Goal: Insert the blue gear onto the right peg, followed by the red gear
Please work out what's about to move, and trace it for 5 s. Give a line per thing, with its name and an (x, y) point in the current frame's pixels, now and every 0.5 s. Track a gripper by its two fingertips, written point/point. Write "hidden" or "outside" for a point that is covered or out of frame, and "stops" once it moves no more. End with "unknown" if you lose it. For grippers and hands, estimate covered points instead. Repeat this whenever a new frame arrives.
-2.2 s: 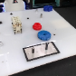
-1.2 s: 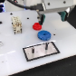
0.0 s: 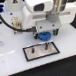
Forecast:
blue gear: (44, 35) (46, 35) (47, 35) (48, 33) (49, 32) (49, 34) (48, 38) (48, 42) (47, 46) (47, 48) (47, 48)
robot gripper: (37, 38)/(55, 35) (39, 38)/(54, 35) (40, 38)/(54, 35) (41, 36)/(56, 34) (42, 35)/(57, 32) (41, 37)/(57, 34) (40, 42)/(56, 39) (40, 46)/(56, 43) (39, 50)/(56, 46) (39, 48)/(58, 44) (38, 45)/(61, 41)

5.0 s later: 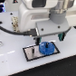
red gear: hidden hidden (37, 26) (37, 26) (37, 26) (37, 26) (38, 26) (39, 24) (41, 21) (45, 23) (49, 28)
robot gripper: (38, 45)/(61, 41) (35, 36)/(57, 33) (32, 28)/(53, 25) (30, 26)/(49, 24) (28, 28)/(46, 25) (30, 29)/(44, 26) (33, 29)/(43, 28) (34, 27)/(44, 25) (36, 25)/(47, 23) (39, 27)/(51, 24) (43, 32)/(55, 30)

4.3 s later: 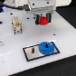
red gear: (43, 21) (47, 26) (51, 32) (54, 38) (52, 42) (51, 40) (49, 40) (48, 41) (48, 42) (49, 43) (48, 44)
robot gripper: (38, 24)/(49, 22) (41, 30)/(53, 28) (45, 36)/(58, 33) (47, 42)/(60, 39) (45, 46)/(58, 43) (44, 45)/(57, 42) (43, 44)/(56, 42) (42, 45)/(54, 42) (42, 46)/(55, 43) (42, 46)/(55, 44) (42, 48)/(55, 45)

